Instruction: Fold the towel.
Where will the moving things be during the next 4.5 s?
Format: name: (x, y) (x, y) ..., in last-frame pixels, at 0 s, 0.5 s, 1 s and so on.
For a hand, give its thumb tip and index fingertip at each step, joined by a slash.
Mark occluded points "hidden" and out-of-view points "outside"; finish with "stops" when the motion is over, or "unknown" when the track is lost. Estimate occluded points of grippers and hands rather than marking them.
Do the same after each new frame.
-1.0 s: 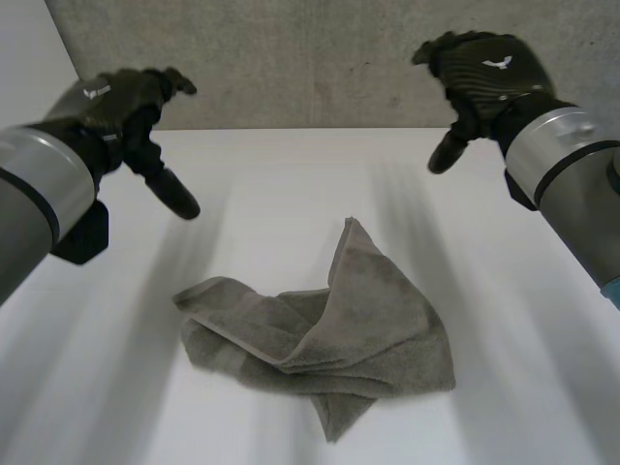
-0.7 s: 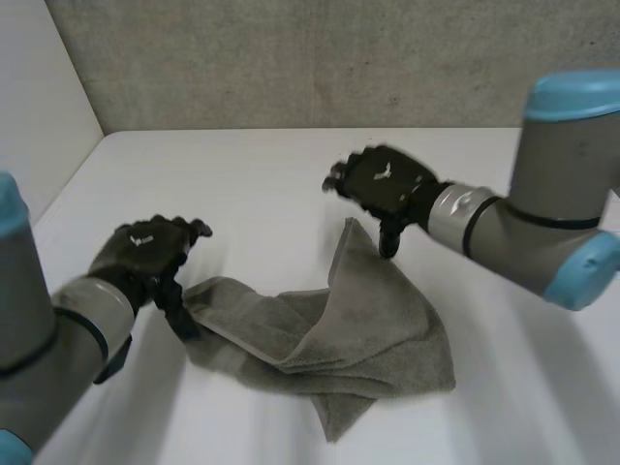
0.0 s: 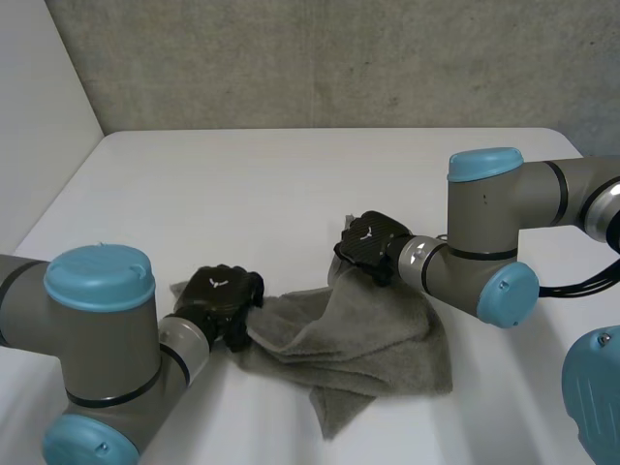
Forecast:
gray towel: (334, 337) (334, 335) (307, 271) (307, 278) (310, 283) (307, 280) (300, 271) (305, 267) (329, 269) (354, 271)
left robot hand: (238, 348)/(259, 304) (237, 345)/(263, 295) (232, 199)/(238, 165) (207, 320)/(218, 267) (196, 351)/(203, 296) (191, 337)/(193, 292) (185, 333)/(185, 299) (175, 311)/(176, 282) (160, 261)/(165, 232) (145, 210)/(155, 182)
right robot hand: (381, 284)/(338, 255) (384, 297)/(332, 259) (371, 147)/(356, 108) (424, 266)/(403, 241) (445, 320)/(413, 271) (462, 301)/(433, 246) (492, 261)/(474, 229) (516, 228)/(502, 209) (532, 206)/(511, 184) (547, 184)/(519, 160)

